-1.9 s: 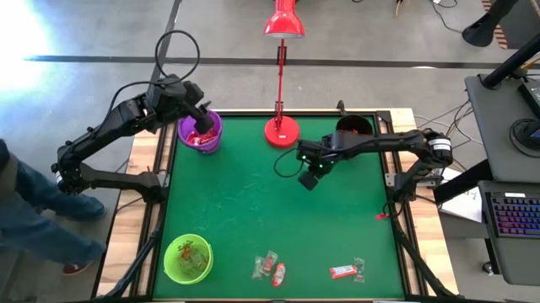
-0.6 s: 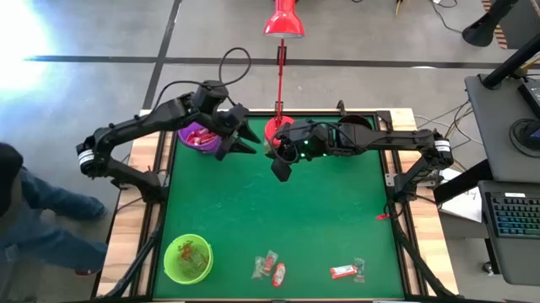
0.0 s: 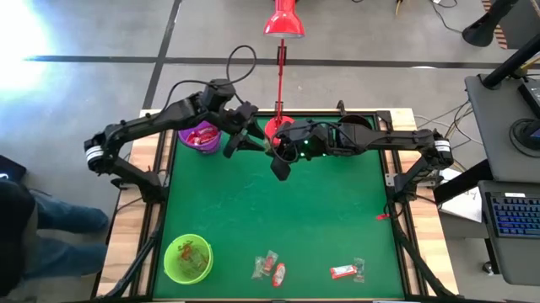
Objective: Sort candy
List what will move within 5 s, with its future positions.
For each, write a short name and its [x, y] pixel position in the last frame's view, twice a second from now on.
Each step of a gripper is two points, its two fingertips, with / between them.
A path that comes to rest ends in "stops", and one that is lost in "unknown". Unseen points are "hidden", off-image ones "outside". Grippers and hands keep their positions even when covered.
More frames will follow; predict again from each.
clear-wrapped pale candy: [267, 147] [261, 151] [254, 154] [239, 165] [199, 201] [188, 231] [190, 249] [194, 255] stops
robot's left gripper: [268, 140]/[264, 149] [268, 143]/[267, 145] [267, 144]/[267, 144] [242, 160]/[242, 161] [199, 200]/[199, 200] [191, 232]/[191, 232] [192, 248]/[192, 248] [199, 244]/[199, 247] [206, 238]/[207, 242] stops
robot's right gripper: [266, 153]/[266, 153] [266, 152]/[266, 152] [265, 153]/[266, 151] [265, 159]/[268, 152] [267, 161]/[271, 154] [268, 161]/[272, 154] [278, 184]/[280, 177] [289, 221]/[289, 211] [284, 247]/[281, 238] [282, 269]/[276, 260] [286, 275]/[279, 267]

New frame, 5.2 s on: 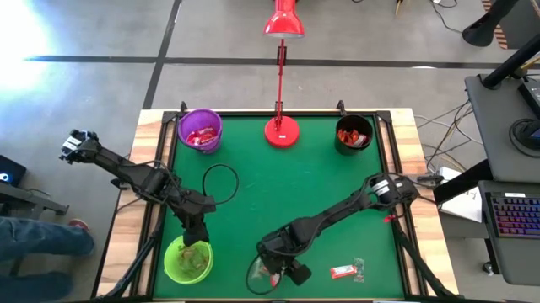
red and white oval candy: [277, 274] [275, 272] hidden hidden hidden hidden hidden hidden hidden hidden [347, 135]
robot's left gripper: [207, 237]/[208, 241] [207, 238]/[207, 242] [207, 238]/[208, 242] [212, 232]/[214, 236] [219, 222]/[221, 226] [221, 216]/[222, 221] [221, 199]/[222, 204] [215, 196]/[217, 201] [216, 192]/[218, 197] stops
robot's right gripper: [285, 276]/[278, 268] [282, 272]/[276, 264] [282, 265]/[282, 264] [300, 243]/[300, 243] [312, 186]/[312, 185] [337, 135]/[338, 135] [355, 121]/[356, 120] [358, 129]/[364, 125] [350, 162]/[355, 157] [364, 199]/[367, 194] [341, 219]/[343, 214]

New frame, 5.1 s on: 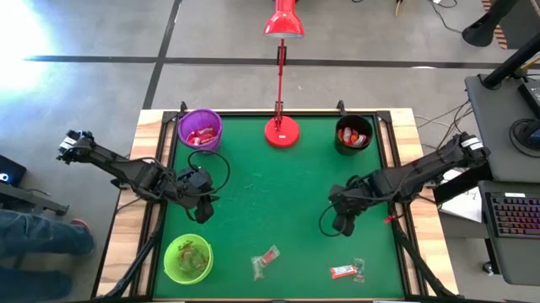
red and white candy bar: [343, 271] [343, 271] [343, 271] [343, 270] [346, 265] [350, 213] [354, 162] [354, 131] [348, 131] stops
robot's left gripper: [217, 192]/[219, 197] [217, 193]/[219, 197] [218, 193]/[220, 198] [220, 193]/[222, 198] [220, 194]/[222, 198] [222, 194]/[224, 199] [222, 194]/[224, 199] [222, 193]/[224, 198] [222, 193]/[224, 198] [234, 205]/[235, 213] [251, 220]/[254, 229]
robot's right gripper: [339, 220]/[341, 215] [338, 236]/[340, 228] [345, 264]/[344, 254] [347, 275]/[345, 265] [350, 266]/[350, 265] [343, 214]/[343, 213] [355, 156]/[356, 155] [358, 126]/[359, 126] [358, 120]/[364, 118] [348, 131]/[354, 128] [345, 135]/[352, 132]

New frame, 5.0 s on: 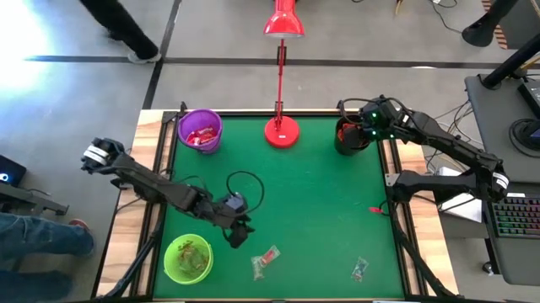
robot's left gripper: [251, 220]/[254, 229] [261, 243]/[264, 253] [266, 251]/[269, 261] [271, 255]/[273, 260] [272, 257]/[272, 257] [258, 247]/[258, 247] [219, 249]/[219, 249] [180, 255]/[180, 255] [182, 248]/[183, 255] [196, 229]/[198, 236] [197, 226]/[198, 233]
robot's right gripper: [345, 135]/[352, 132] [345, 135]/[352, 133] [343, 138]/[349, 136] [342, 141]/[349, 139] [344, 140]/[350, 138] [344, 140]/[350, 138] [345, 141]/[351, 139] [346, 144]/[353, 142] [344, 167]/[348, 165] [340, 202]/[346, 199] [346, 234]/[354, 232]

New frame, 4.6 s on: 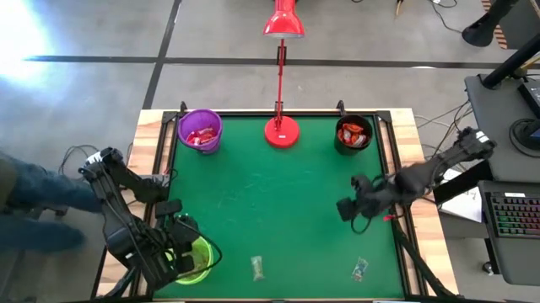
clear-wrapped blue candy: [359, 269] [359, 269] hidden hidden hidden hidden hidden [325, 254] [311, 244] [291, 228] [278, 220]
robot's left gripper: [197, 227]/[198, 234] [197, 225]/[198, 233] [196, 226]/[197, 233] [196, 226]/[197, 233] [195, 226]/[196, 234] [195, 227]/[196, 234] [194, 227]/[195, 235] [199, 223]/[199, 231] [204, 212]/[206, 219] [225, 203]/[229, 209] [251, 201]/[254, 207]
robot's right gripper: [339, 210]/[346, 207] [347, 239]/[356, 238] [350, 262]/[359, 261] [357, 268]/[367, 267] [359, 270]/[368, 269] [359, 271]/[362, 270] [360, 273]/[360, 273] [342, 259]/[342, 259] [313, 245]/[313, 245] [289, 226]/[289, 226] [270, 215]/[271, 214]

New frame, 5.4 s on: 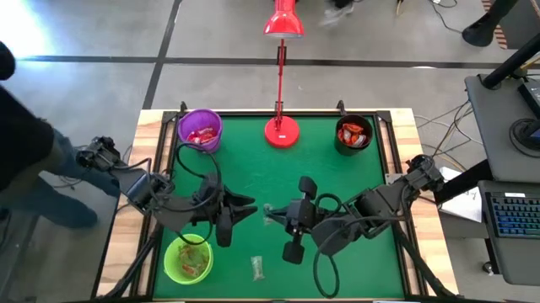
clear-wrapped blue candy: [267, 214] [263, 211] [262, 210] [258, 211] [251, 215] [233, 225] [198, 248] hidden hidden hidden [193, 262]
robot's left gripper: [255, 200]/[258, 206] [256, 202]/[258, 210] [258, 198]/[260, 206] [262, 195]/[263, 200] [262, 201]/[263, 201] [238, 215]/[238, 215] [191, 248]/[191, 248] [188, 253]/[188, 253] [190, 254]/[190, 256] [190, 257]/[188, 266] [190, 258]/[187, 268]
robot's right gripper: [269, 213]/[269, 213] [265, 208]/[265, 208] [263, 209]/[263, 209] [262, 207]/[262, 207] [261, 211]/[262, 209] [266, 215]/[268, 206] [266, 214]/[268, 207] [265, 215]/[267, 209] [262, 218]/[265, 211] [263, 237]/[267, 230] [250, 243]/[255, 237]

